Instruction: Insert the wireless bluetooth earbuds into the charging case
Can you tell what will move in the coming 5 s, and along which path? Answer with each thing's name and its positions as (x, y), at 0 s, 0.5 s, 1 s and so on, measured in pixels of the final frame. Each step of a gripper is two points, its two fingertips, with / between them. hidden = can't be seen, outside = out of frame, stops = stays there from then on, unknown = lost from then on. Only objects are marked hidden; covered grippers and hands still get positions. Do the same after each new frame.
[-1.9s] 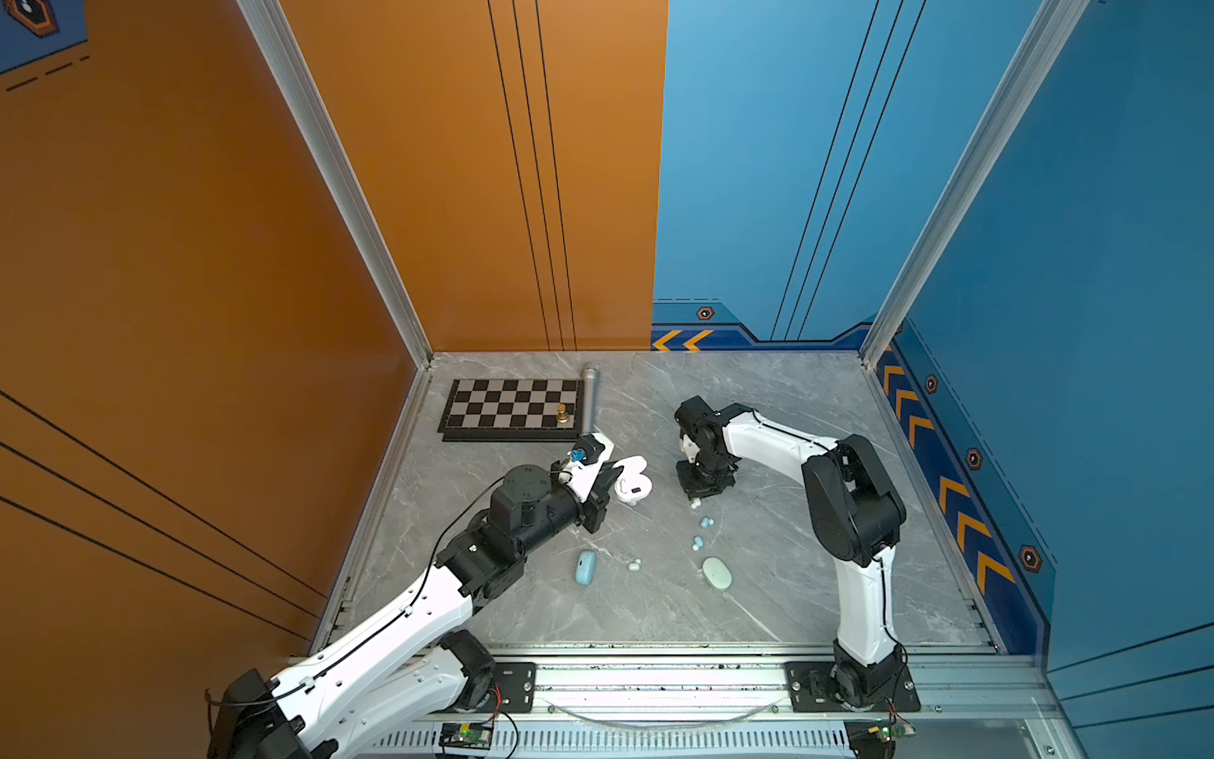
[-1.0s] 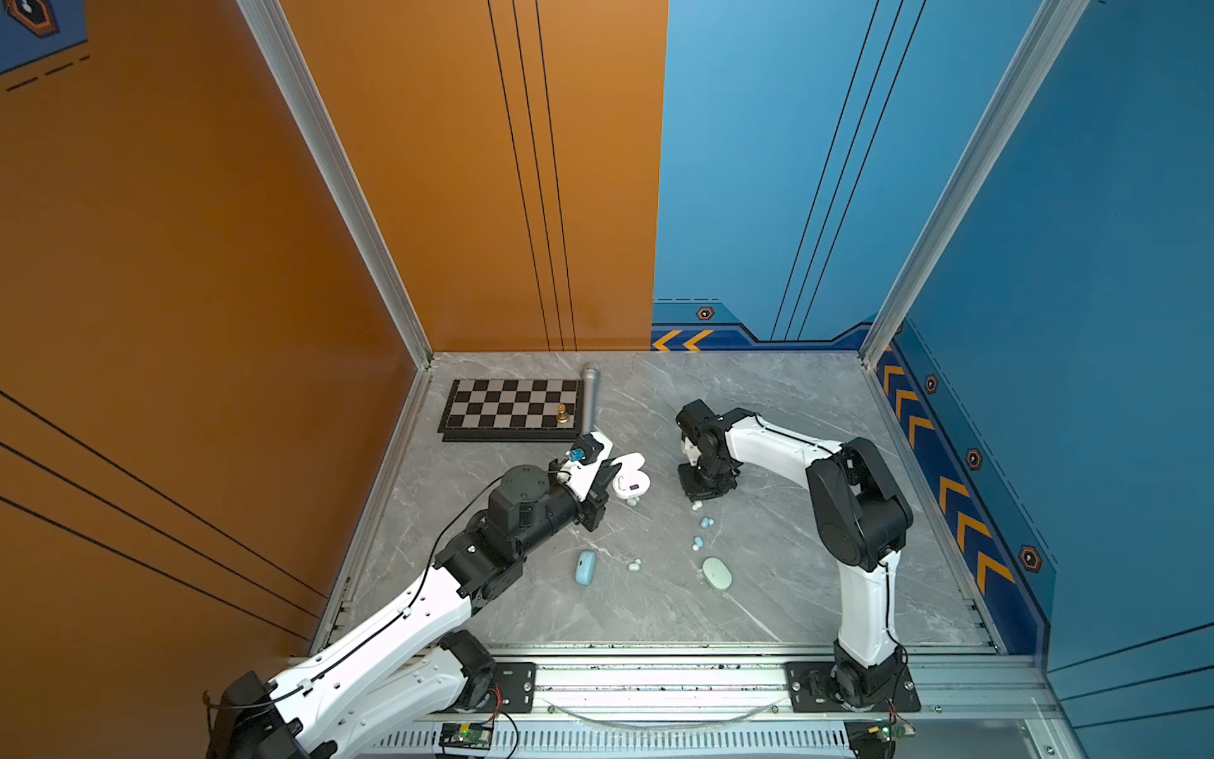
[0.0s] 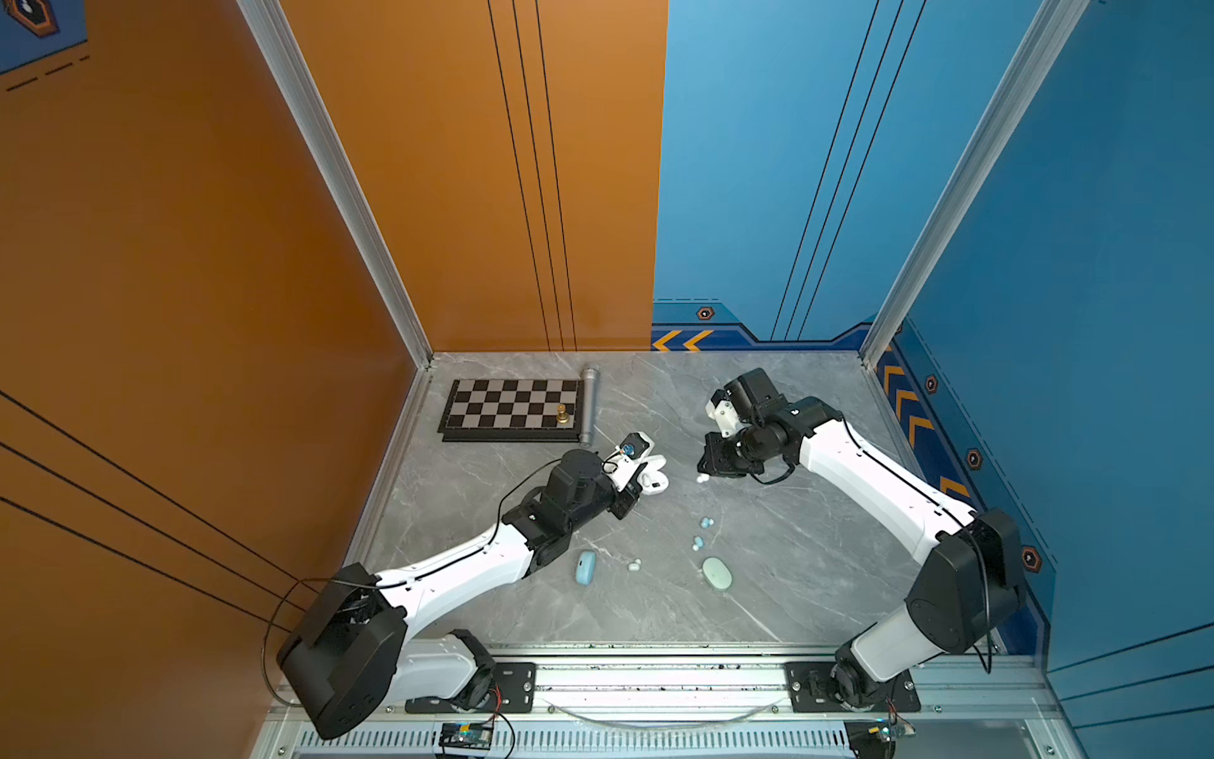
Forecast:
white earbud: (702, 478) (688, 473) (681, 469) (677, 468) stops
robot's right gripper: (700, 469)/(704, 469) (684, 465)/(688, 466) (680, 462)/(684, 462) (674, 462)/(681, 464) stops

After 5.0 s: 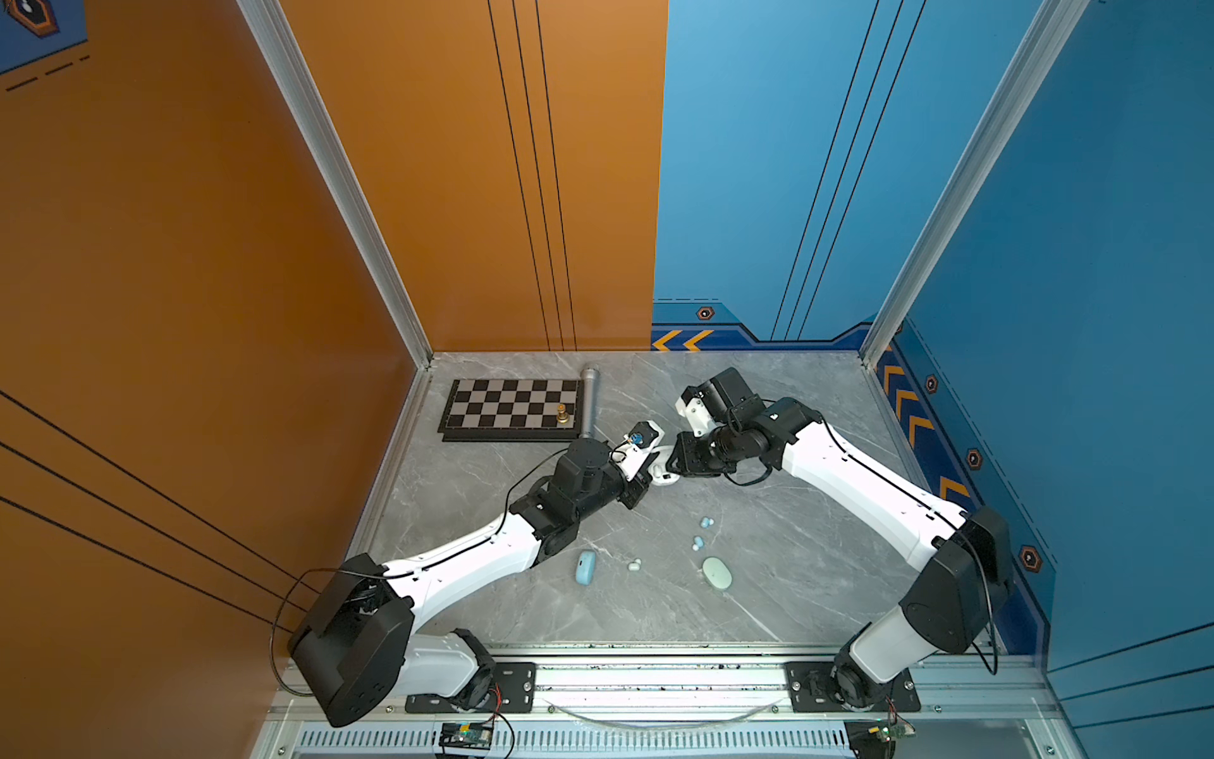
white charging case: (664, 467) (664, 467) (665, 466) (667, 465) (668, 466) (668, 467) (669, 465) (670, 465) (671, 465) (696, 478) (765, 523)
white earbud: (670, 472) (670, 472) (671, 472) (674, 471) (676, 471) (677, 471) (677, 469) (677, 469) (678, 469) (703, 485) (770, 530)
robot's left gripper: (654, 450)/(657, 453) (654, 450)/(656, 453) (655, 449)/(658, 452) (656, 448)/(658, 451) (655, 448)/(658, 452) (659, 451)/(661, 454) (660, 448)/(663, 451) (660, 449)/(663, 452) (660, 448)/(663, 452) (671, 454)/(673, 458) (771, 508)/(773, 513)
robot's right gripper: (667, 468)/(677, 468) (669, 468)/(674, 468) (674, 464)/(678, 464) (675, 462)/(679, 462) (682, 460)/(686, 460) (682, 460)/(688, 461) (679, 460)/(687, 461) (678, 459)/(688, 459) (673, 461)/(683, 461) (729, 429)/(741, 433) (818, 466)/(830, 477)

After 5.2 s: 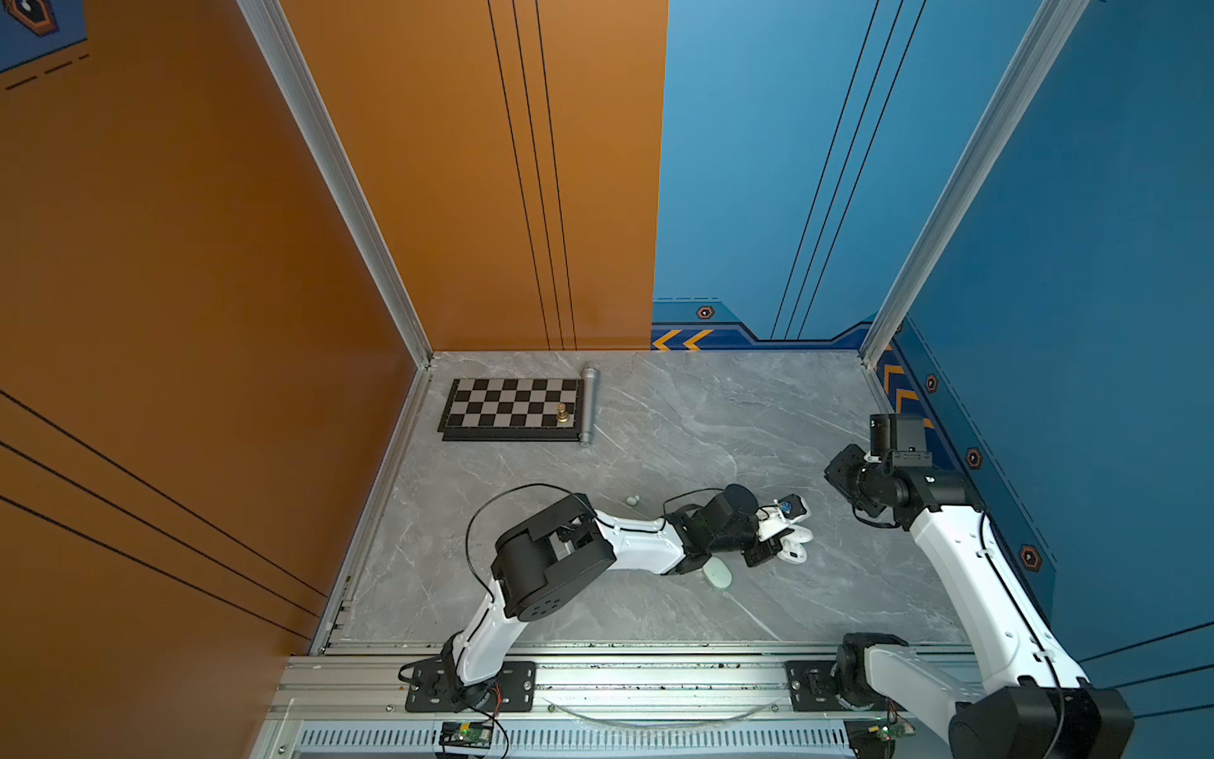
mint green charging case: (717, 573) (717, 573) (717, 573) (717, 573) (717, 573) (717, 573) (716, 573) (709, 567) (708, 474) (708, 447) (709, 443)
robot's left gripper: (791, 526)/(793, 530) (792, 530)/(795, 536) (771, 515)/(784, 543) (651, 454)/(695, 502) (573, 490)/(620, 516) (577, 495)/(622, 519) (574, 494)/(620, 517) (574, 494)/(620, 517) (601, 467)/(646, 492) (666, 445)/(711, 475) (695, 432)/(726, 451)
robot's right gripper: (829, 470)/(841, 482) (827, 476)/(839, 488) (826, 479)/(840, 492) (738, 506)/(761, 510) (701, 574)/(724, 559) (705, 582)/(726, 567) (701, 578)/(720, 565) (702, 576)/(717, 567) (702, 449)/(716, 458) (705, 431)/(712, 446) (712, 429)/(717, 445)

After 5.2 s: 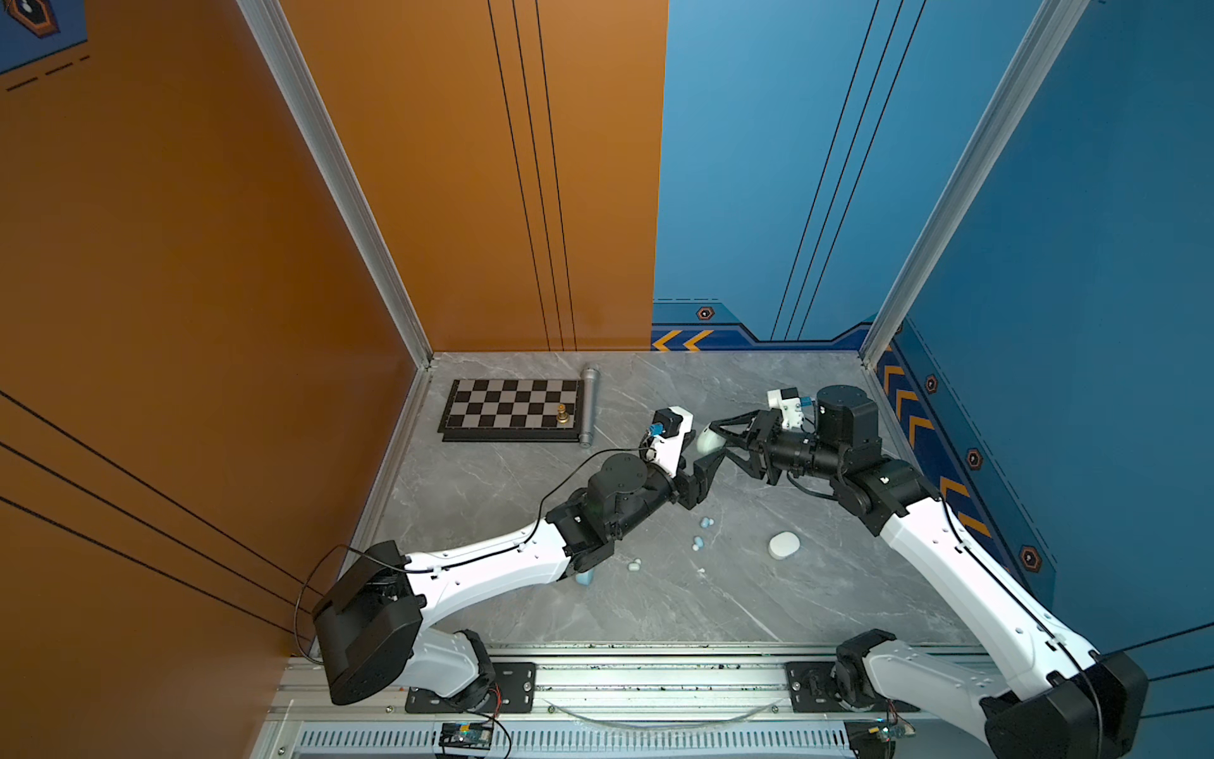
mint green charging case: (709, 442) (709, 440) (707, 438) (660, 449) (634, 484) (638, 520) (639, 520) (639, 520) (646, 514) (657, 517) (661, 524)
robot's left gripper: (697, 434)/(725, 451) (701, 434)/(723, 447) (709, 432)/(722, 440) (646, 433)/(657, 437) (631, 515)/(636, 510) (637, 525)/(641, 519) (637, 527)/(641, 521) (636, 528)/(640, 522) (615, 503)/(626, 510) (612, 489)/(633, 534) (644, 508)/(653, 544)
robot's right gripper: (712, 427)/(717, 443) (711, 428)/(715, 444) (714, 424)/(717, 441) (722, 441)/(735, 443) (696, 537)/(699, 500) (660, 534)/(661, 496) (642, 535)/(641, 510) (641, 534)/(641, 511) (645, 522)/(646, 499) (665, 530)/(664, 509) (669, 534)/(668, 513)

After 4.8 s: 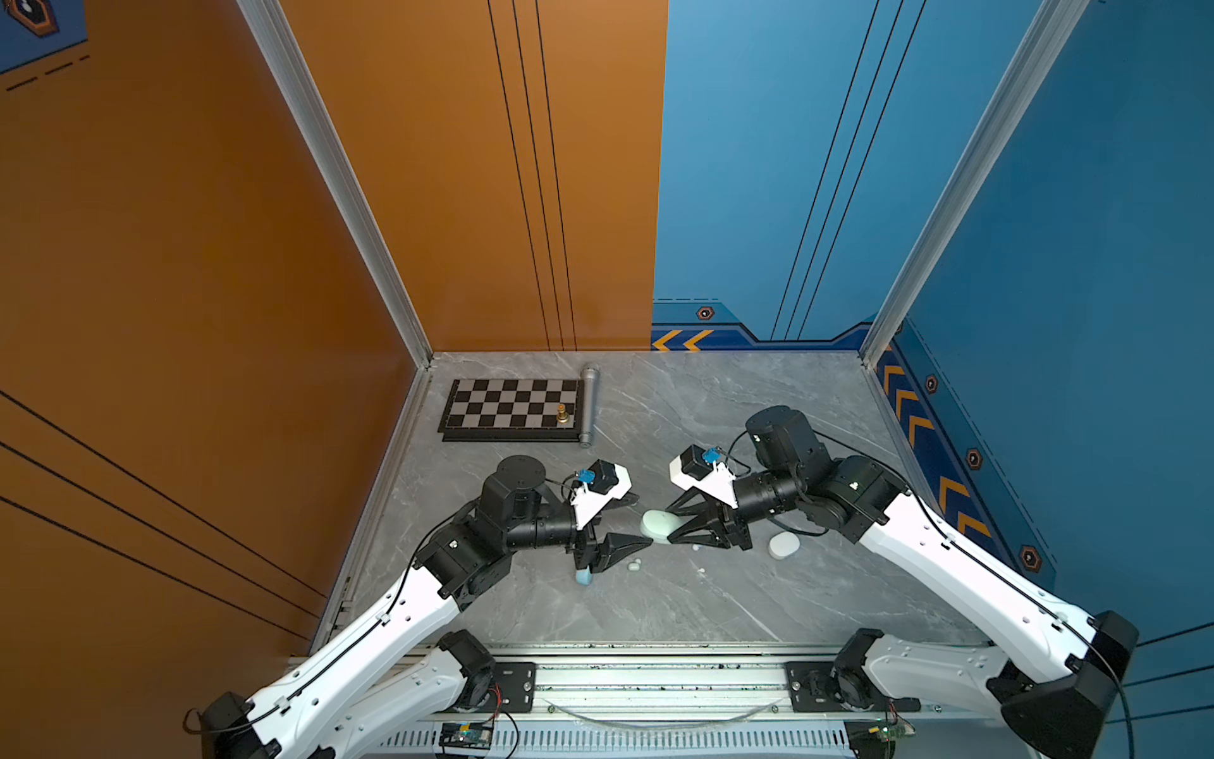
mint green charging case: (662, 526) (660, 522) (660, 520) (658, 520) (658, 519) (660, 516) (662, 513) (662, 509) (665, 505) stops
robot's left gripper: (638, 501)/(650, 542) (649, 516)/(655, 544) (656, 519)/(661, 542) (657, 515)/(662, 541) (657, 514)/(663, 542) (657, 513)/(662, 537) (657, 509)/(663, 533) (656, 511)/(662, 533) (660, 505)/(665, 529) (664, 503)/(670, 526) (658, 485)/(674, 528)
robot's right gripper: (669, 537)/(668, 516) (669, 532)/(667, 511) (668, 532)/(666, 511) (666, 533)/(664, 512) (666, 533)/(665, 512) (669, 528)/(667, 508) (669, 522)/(669, 494) (674, 497)/(679, 467) (681, 498)/(688, 467) (682, 492)/(683, 482) (686, 484)/(686, 480)

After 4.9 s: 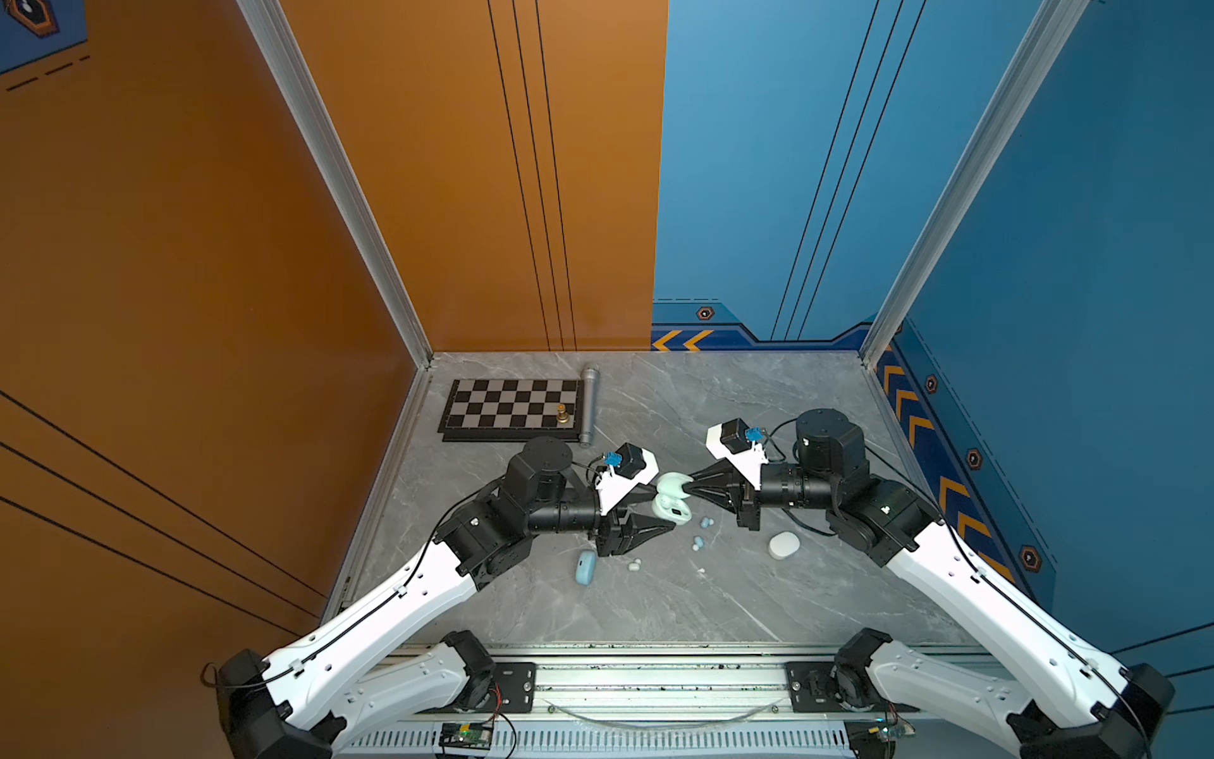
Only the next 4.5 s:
mint green charging case: (671, 499) (675, 499) (668, 504) (655, 507) (619, 499) (588, 497) (579, 507) stops
robot's left gripper: (663, 494)/(673, 526) (639, 464)/(659, 511) (653, 474)/(662, 501) (657, 488)/(659, 493) (624, 479)/(627, 483) (575, 481)/(579, 484) (566, 492)/(569, 495) stops
robot's right gripper: (683, 486)/(684, 483) (687, 486)/(687, 482) (674, 495)/(675, 491) (673, 494)/(674, 490) (681, 461)/(695, 437) (650, 450)/(666, 435) (620, 519)/(632, 500) (617, 514)/(627, 496) (622, 514)/(632, 497) (629, 515)/(641, 498)

